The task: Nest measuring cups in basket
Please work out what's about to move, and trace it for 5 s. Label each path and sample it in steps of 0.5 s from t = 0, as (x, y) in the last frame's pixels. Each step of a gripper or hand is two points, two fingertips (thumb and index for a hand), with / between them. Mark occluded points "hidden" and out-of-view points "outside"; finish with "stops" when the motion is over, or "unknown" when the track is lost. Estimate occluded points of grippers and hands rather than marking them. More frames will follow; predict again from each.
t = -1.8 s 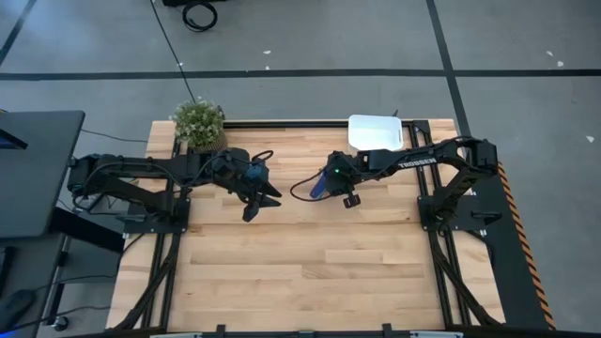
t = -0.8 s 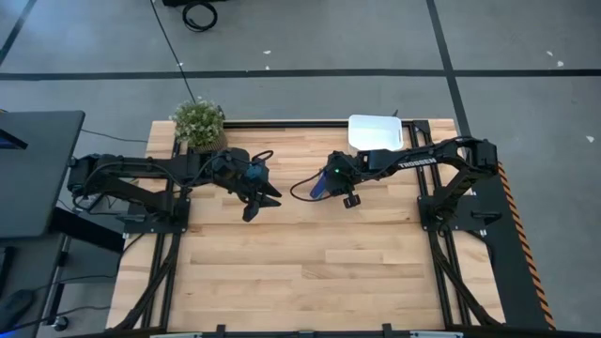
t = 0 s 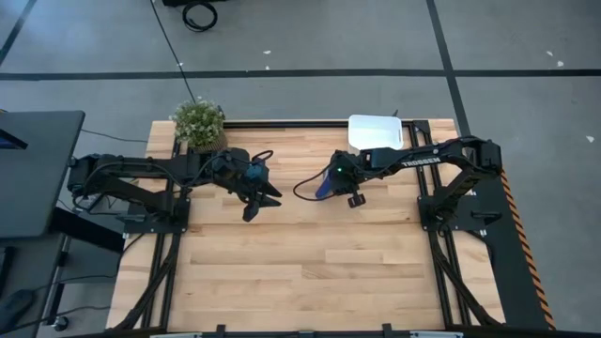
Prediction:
robot's right gripper: (338, 187)/(336, 182) (338, 186)/(337, 182) (334, 180)/(332, 175) (333, 173)/(332, 170) (327, 177)/(327, 172) (327, 180)/(329, 174) (337, 177)/(339, 170) (335, 181)/(337, 173) (330, 187)/(334, 170) stops

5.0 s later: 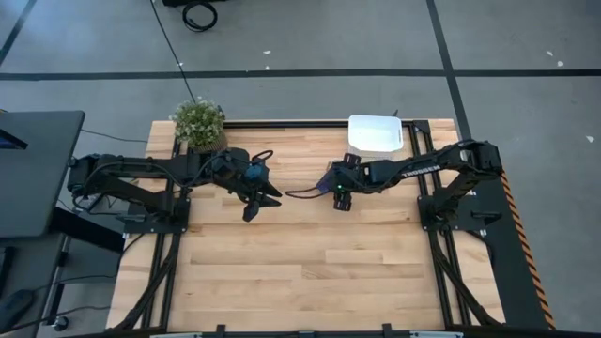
nested colorful measuring cups: (332, 177) (331, 175) (331, 174) (330, 172) (329, 171) (328, 169) (328, 168) (330, 168) (333, 168) (337, 164) (346, 156)
robot's right gripper: (333, 189)/(337, 172) (333, 184)/(338, 168) (331, 181)/(336, 166) (331, 181)/(336, 165) (331, 178)/(334, 167) (329, 177)/(332, 170) (330, 177)/(332, 170) (331, 176)/(334, 170) (334, 175)/(336, 169) (339, 171)/(341, 165) (346, 164)/(348, 158)

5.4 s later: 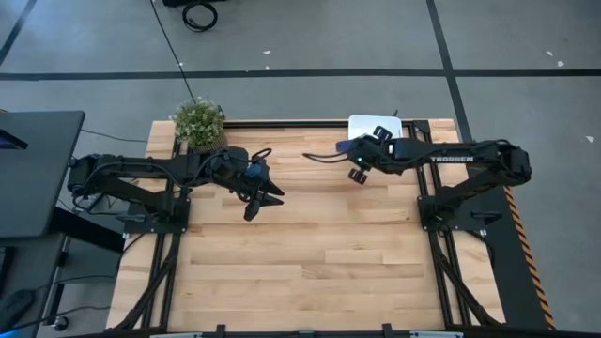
nested colorful measuring cups: (356, 147) (363, 133) (370, 125) (375, 128) (376, 134) stops
robot's left gripper: (284, 195)/(284, 203) (284, 195)/(284, 203) (284, 194)/(284, 202) (284, 194)/(284, 202) (284, 194)/(284, 202) (284, 194)/(284, 202) (284, 194)/(284, 203) (284, 194)/(284, 203) (284, 194)/(284, 202) (284, 194)/(284, 203) (284, 169)/(287, 177)
robot's right gripper: (357, 154)/(361, 148) (366, 139)/(369, 133) (371, 130)/(375, 124) (375, 132)/(378, 127) (376, 139)/(379, 135) (375, 139)/(379, 133) (372, 137)/(377, 129) (377, 133)/(383, 125) (391, 131)/(393, 127) (386, 145)/(387, 145) (384, 152)/(384, 152)

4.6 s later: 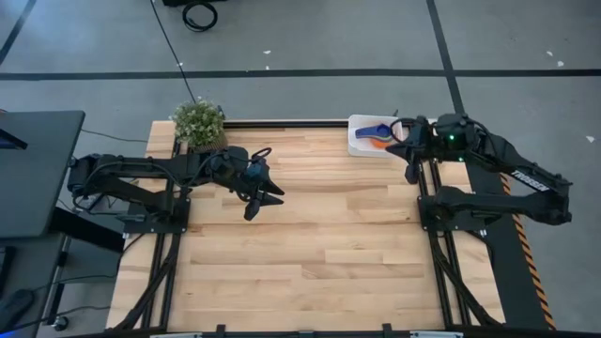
robot's left gripper: (284, 194)/(284, 202) (286, 162)/(289, 171) (285, 162)/(288, 171) (271, 167)/(273, 176) (233, 174)/(233, 184) (211, 176)/(210, 186) (212, 193)/(209, 203) (224, 200)/(222, 210) (233, 205)/(231, 215) stops
robot's right gripper: (385, 148)/(385, 148) (384, 154)/(384, 154) (395, 161)/(395, 161) (416, 170)/(416, 170) (439, 170)/(439, 170) (456, 167)/(455, 166) (461, 168)/(461, 167) (461, 176)/(461, 175) (439, 186)/(439, 186) (415, 190)/(415, 189) (388, 182)/(388, 181)

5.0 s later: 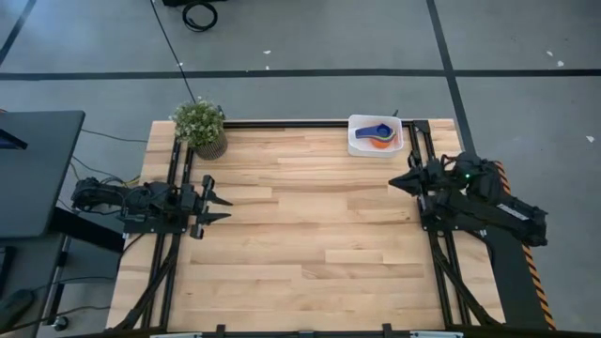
human hand: outside outside outside outside outside outside (0, 293)/(10, 286) (0, 299)/(18, 287) (0, 306)/(20, 295) stops
robot's right gripper: (388, 182)/(388, 181) (377, 176)/(377, 176) stops

